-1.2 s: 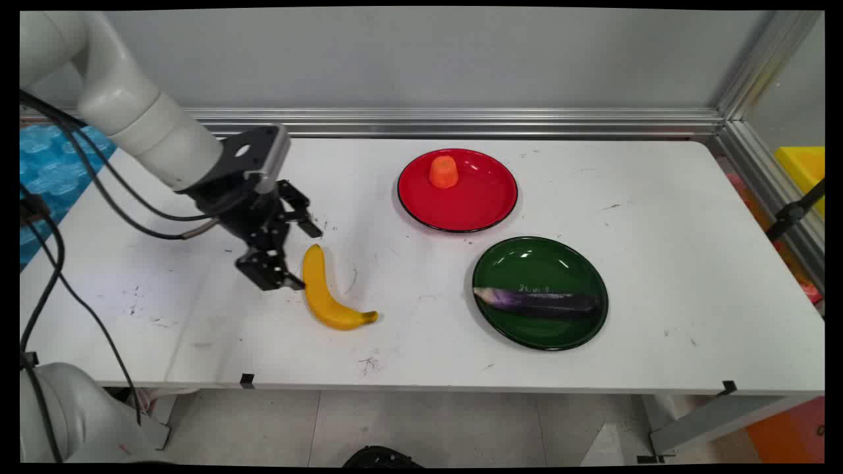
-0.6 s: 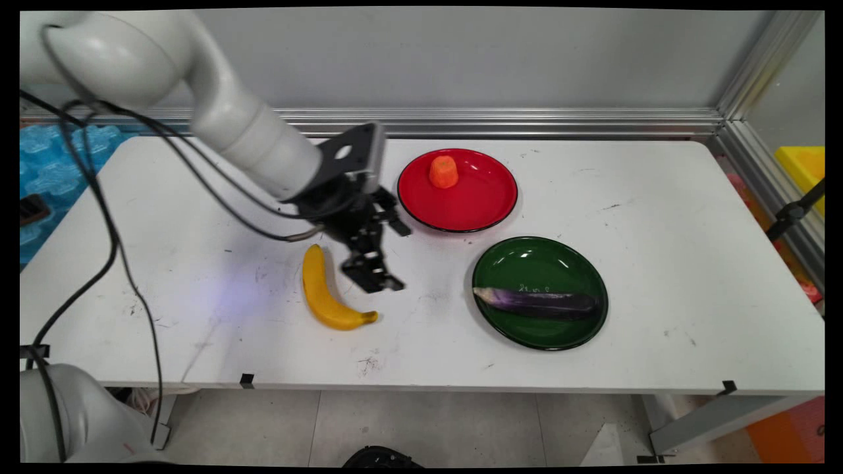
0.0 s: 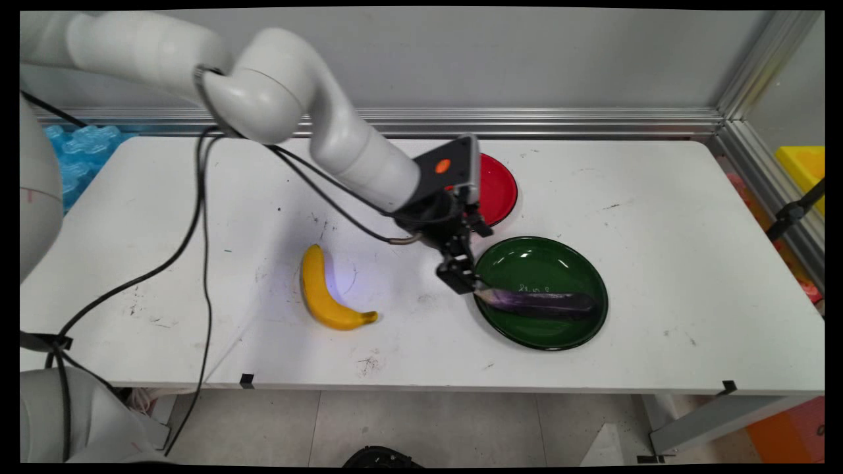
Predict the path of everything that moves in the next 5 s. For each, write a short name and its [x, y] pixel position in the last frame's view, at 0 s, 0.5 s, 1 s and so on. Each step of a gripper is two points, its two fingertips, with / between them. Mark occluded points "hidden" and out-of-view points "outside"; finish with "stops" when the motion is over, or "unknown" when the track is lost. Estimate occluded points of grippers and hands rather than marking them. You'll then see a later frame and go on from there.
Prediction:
purple eggplant: [537, 303] [537, 303] [537, 303] [537, 303] [535, 301] [533, 284] [531, 266] [506, 228] [478, 193] [468, 189] [460, 190]
robot gripper: [485, 288]/[490, 233] [520, 303]/[522, 248] [541, 314]/[543, 262] [553, 322]/[554, 272] [551, 318]/[552, 288] [549, 302]/[551, 274] [548, 284]/[551, 256] [525, 245]/[527, 217] [494, 208]/[498, 181] [482, 203]/[486, 178] [474, 203]/[477, 180]

